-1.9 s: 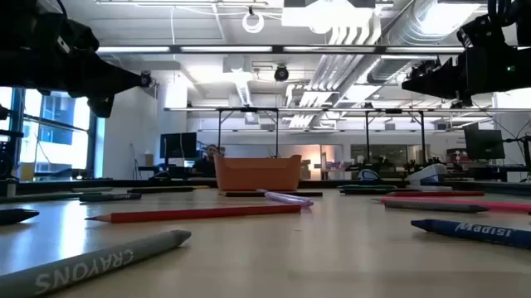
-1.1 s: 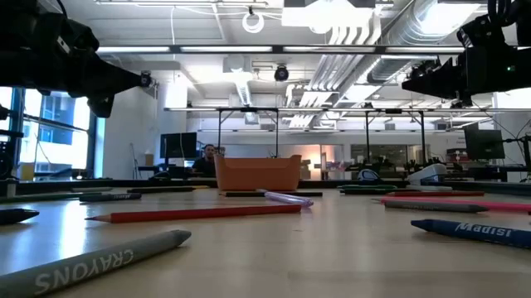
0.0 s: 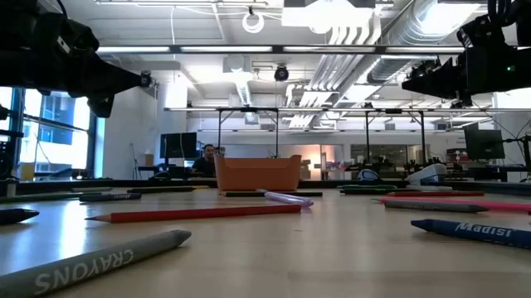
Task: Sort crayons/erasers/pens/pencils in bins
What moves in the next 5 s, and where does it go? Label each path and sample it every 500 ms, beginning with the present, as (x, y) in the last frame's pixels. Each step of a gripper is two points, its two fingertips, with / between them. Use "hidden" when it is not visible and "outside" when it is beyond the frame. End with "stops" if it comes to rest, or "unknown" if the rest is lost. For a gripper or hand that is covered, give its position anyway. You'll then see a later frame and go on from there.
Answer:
robot's right gripper: (401, 88)/(401, 88) (401, 84)/(401, 84) (402, 56)/(402, 56) (384, 65)/(384, 65) (381, 77)/(381, 77) (391, 119)/(391, 119) (398, 161)/(398, 161) (381, 174)/(381, 174) (400, 179)/(400, 179) (393, 183)/(391, 182) (398, 199)/(395, 197)

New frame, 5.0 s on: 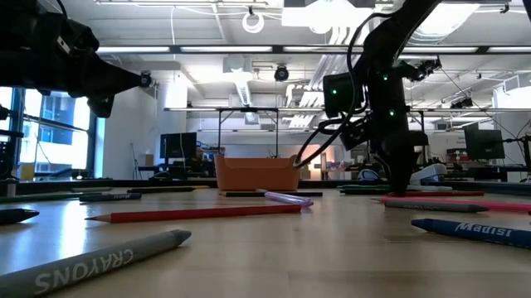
red pencil: (435, 194) (446, 195) (452, 176) (456, 132) (486, 53) hidden hidden hidden hidden hidden hidden
robot's right gripper: (399, 199)/(396, 198) (399, 202)/(399, 202) (395, 184)/(395, 184) (386, 127)/(387, 128) (448, 69)/(449, 70) outside outside outside outside outside outside

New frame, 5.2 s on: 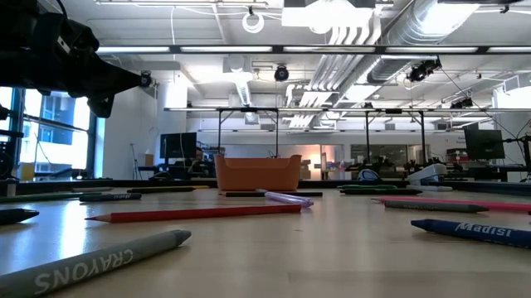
robot's left gripper: (142, 81)/(142, 81) (142, 81)/(142, 81) (142, 81)/(142, 81) (142, 81)/(142, 81) (142, 80)/(142, 80) (143, 50)/(143, 50) (162, 81)/(162, 81) (164, 134)/(164, 134) (169, 164)/(172, 164) (161, 183)/(167, 185) (161, 184)/(165, 185)
robot's right gripper: outside outside outside outside (416, 74)/(416, 74) (368, 62)/(368, 62) (361, 66)/(361, 66) stops

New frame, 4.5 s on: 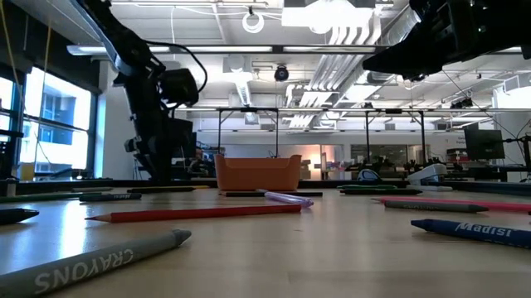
black pen: (161, 190) (161, 190) (161, 190) (161, 190) (161, 190) (162, 190) (164, 190) (164, 190) (160, 190) (155, 188) (150, 190)
robot's left gripper: (161, 183)/(167, 185) (161, 184)/(165, 185) (163, 168)/(168, 169) (177, 179)/(182, 181) (175, 186)/(181, 188) (177, 187)/(179, 188) (180, 187)/(182, 187) (186, 180)/(186, 180) (191, 189)/(194, 190) (192, 191)/(193, 191) (182, 172)/(182, 172)

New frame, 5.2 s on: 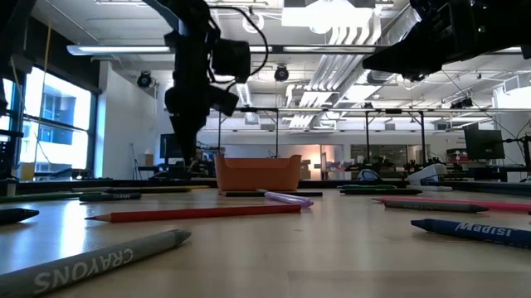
robot's left gripper: (187, 158)/(187, 158) (207, 159)/(207, 159) (187, 174)/(189, 173) (190, 187)/(191, 188) (182, 192)/(182, 193) (182, 196)/(183, 196) (190, 186)/(190, 186) (191, 153)/(191, 153) (178, 186)/(179, 187) (185, 198)/(186, 199) (185, 198)/(186, 198)

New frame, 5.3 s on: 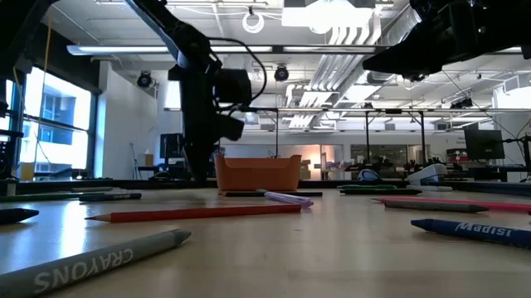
black pen: (166, 185) (148, 154) (102, 95) hidden hidden hidden hidden hidden hidden hidden hidden
robot's left gripper: (201, 186)/(201, 186) (191, 172)/(191, 172) (159, 106)/(159, 106) outside outside outside outside outside outside outside outside

